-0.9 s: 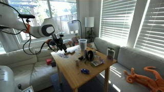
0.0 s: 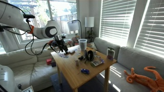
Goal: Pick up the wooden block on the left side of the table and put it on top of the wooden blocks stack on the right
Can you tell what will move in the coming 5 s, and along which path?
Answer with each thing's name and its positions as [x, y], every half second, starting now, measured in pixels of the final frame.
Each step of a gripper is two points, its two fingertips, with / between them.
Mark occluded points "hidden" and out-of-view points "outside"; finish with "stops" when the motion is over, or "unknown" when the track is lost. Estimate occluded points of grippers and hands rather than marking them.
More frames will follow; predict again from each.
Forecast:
wooden block: [67, 53] [67, 53] [67, 53] [67, 53] [66, 50] [66, 48] [68, 50] [70, 51] [73, 51] [74, 52] [74, 52]
gripper: [67, 54]/[63, 52] [68, 52]/[64, 50] [68, 53]/[65, 51] [68, 53]/[67, 52] [66, 49]/[65, 48] [69, 49]/[66, 49] [68, 50]/[66, 50] [74, 52]/[71, 53] [75, 52]/[73, 52] stops

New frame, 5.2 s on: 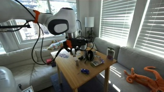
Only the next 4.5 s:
wooden block: [74, 53] [75, 56] [75, 56] stops
gripper: [76, 54]/[73, 55] [77, 57]/[74, 58] [77, 57]/[74, 58] [78, 57]/[75, 58] [78, 57]/[75, 58] [77, 57]/[75, 57] [77, 57]/[75, 57] [77, 57]/[75, 57] [78, 57]/[74, 58] [80, 53]/[71, 56]

